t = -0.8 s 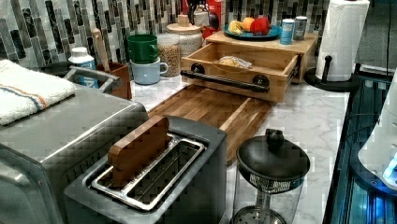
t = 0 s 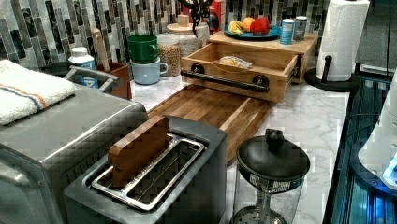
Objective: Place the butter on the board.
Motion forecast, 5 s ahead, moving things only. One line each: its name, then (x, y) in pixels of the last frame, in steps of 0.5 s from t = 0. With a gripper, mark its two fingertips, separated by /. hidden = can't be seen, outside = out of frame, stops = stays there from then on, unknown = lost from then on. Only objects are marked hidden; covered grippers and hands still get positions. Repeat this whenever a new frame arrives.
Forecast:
pale butter block: (184, 20) (192, 48) (201, 75) (206, 97) (191, 101) (195, 111) (210, 124) (220, 127) stops
black robot gripper: (195, 35)/(198, 37) (198, 56)/(206, 58) (201, 77)/(214, 79) (201, 94)/(217, 98) (186, 99)/(203, 103) (188, 109)/(204, 114) (200, 123)/(216, 128) (204, 128)/(235, 129) (197, 123)/(231, 124) (189, 117)/(223, 119) (184, 116)/(218, 118)

